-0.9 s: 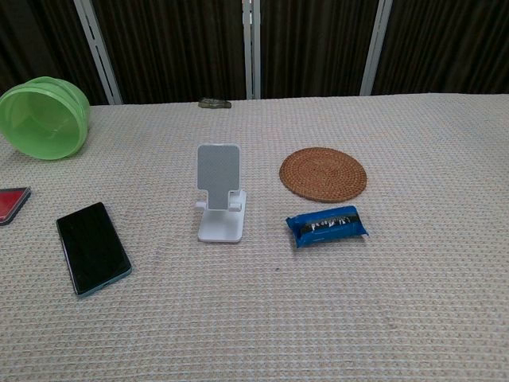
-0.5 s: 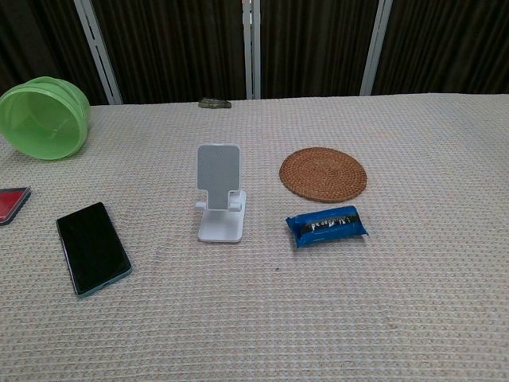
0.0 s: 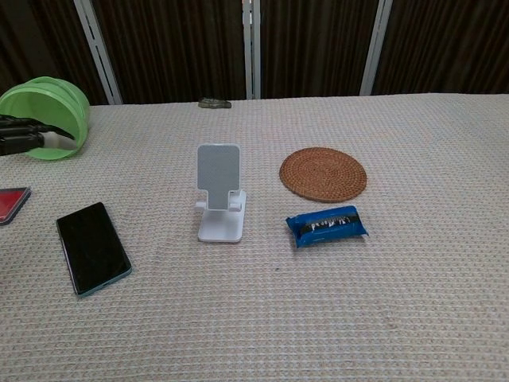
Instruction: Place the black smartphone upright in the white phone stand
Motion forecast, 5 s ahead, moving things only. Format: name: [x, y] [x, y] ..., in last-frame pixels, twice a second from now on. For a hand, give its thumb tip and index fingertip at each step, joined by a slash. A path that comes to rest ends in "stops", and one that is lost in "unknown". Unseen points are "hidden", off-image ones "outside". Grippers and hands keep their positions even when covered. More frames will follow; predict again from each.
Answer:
black smartphone: [93, 249] [93, 249] [92, 243] [88, 212] [115, 130] [182, 99] [213, 120] [220, 125] [221, 144] [222, 149] [219, 152]
silver robot hand: [0, 199]/[76, 146] [41, 266]/[122, 218] [69, 272]/[141, 230] [69, 248]/[128, 212] [97, 168]/[153, 141] [159, 137]/[220, 132] [186, 159]/[248, 163] [194, 165]/[258, 166] [196, 183]/[258, 185] [194, 186]/[265, 189] [179, 178]/[286, 177]

